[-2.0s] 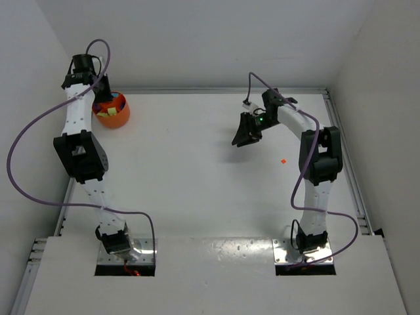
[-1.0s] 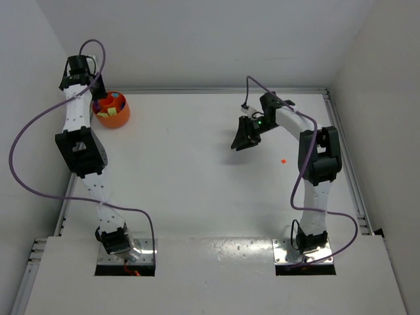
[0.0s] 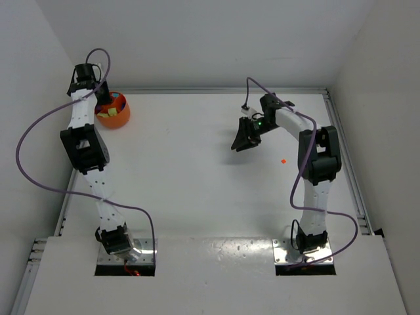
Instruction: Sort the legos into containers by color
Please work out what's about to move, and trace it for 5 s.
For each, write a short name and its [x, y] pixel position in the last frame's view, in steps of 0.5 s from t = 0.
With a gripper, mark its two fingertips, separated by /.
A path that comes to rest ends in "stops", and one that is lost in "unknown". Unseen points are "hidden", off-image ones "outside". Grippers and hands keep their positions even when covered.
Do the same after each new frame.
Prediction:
small orange lego: [283, 161] [283, 161] [283, 161] [283, 161] [283, 161] [283, 161] [283, 161] [283, 161] [283, 161] [273, 154] [262, 147]
robot's left gripper: [107, 103]/[110, 102] [105, 102]/[111, 101] [106, 92]/[110, 91] [125, 91]/[132, 93] [153, 121]/[168, 132] [152, 127]/[169, 138] [152, 127]/[169, 138] [153, 127]/[170, 138] [153, 127]/[170, 137] [153, 127]/[170, 137] [161, 135]/[175, 146]
robot's right gripper: [233, 149]/[237, 150] [233, 150]/[236, 152] [233, 150]/[236, 152] [255, 149]/[260, 149] [285, 154]/[290, 152] [284, 162]/[289, 160] [282, 161]/[287, 158] [282, 161]/[287, 159] [282, 161]/[286, 159] [284, 161]/[284, 161] [264, 148]/[265, 148]

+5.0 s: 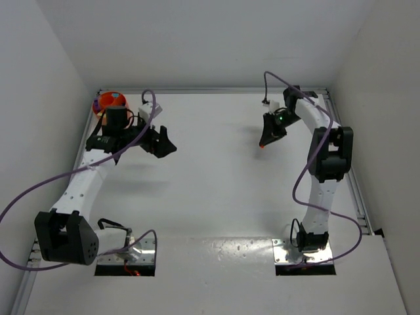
small orange lego: [262, 146] [242, 146] [235, 144] [231, 143] hidden hidden hidden hidden hidden hidden hidden
robot's left gripper: [162, 136]/[176, 148] [191, 142]/[197, 147] [215, 145]/[221, 148] [220, 147]/[227, 148] [223, 146]/[230, 148] [224, 146]/[229, 147] [223, 146]/[228, 147] [225, 145]/[226, 146] [210, 136]/[211, 136] [111, 86]/[111, 86] [101, 102]/[101, 102]
robot's right gripper: [262, 145]/[263, 145] [240, 147]/[240, 148] [235, 142]/[236, 143] [232, 143]/[232, 144] [228, 142]/[228, 143] [226, 143]/[226, 144] [226, 144]/[226, 145] [226, 145]/[226, 146] [228, 128]/[233, 134] [238, 121]/[246, 127] [236, 121]/[249, 130]

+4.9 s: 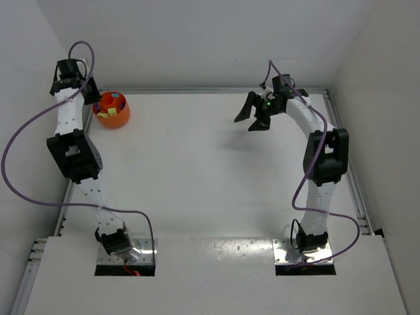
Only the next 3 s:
robot's left gripper: [100, 100]/[100, 100] [100, 98]/[100, 98] [105, 103]/[106, 102] [103, 100]/[111, 98] [105, 99]/[109, 98] [101, 94]/[116, 92] [125, 102]/[147, 109]
robot's right gripper: [236, 121]/[249, 129] [236, 124]/[249, 132] [235, 124]/[248, 132] [234, 124]/[247, 133] [234, 125]/[247, 133] [234, 126]/[247, 133] [252, 137]/[270, 137]

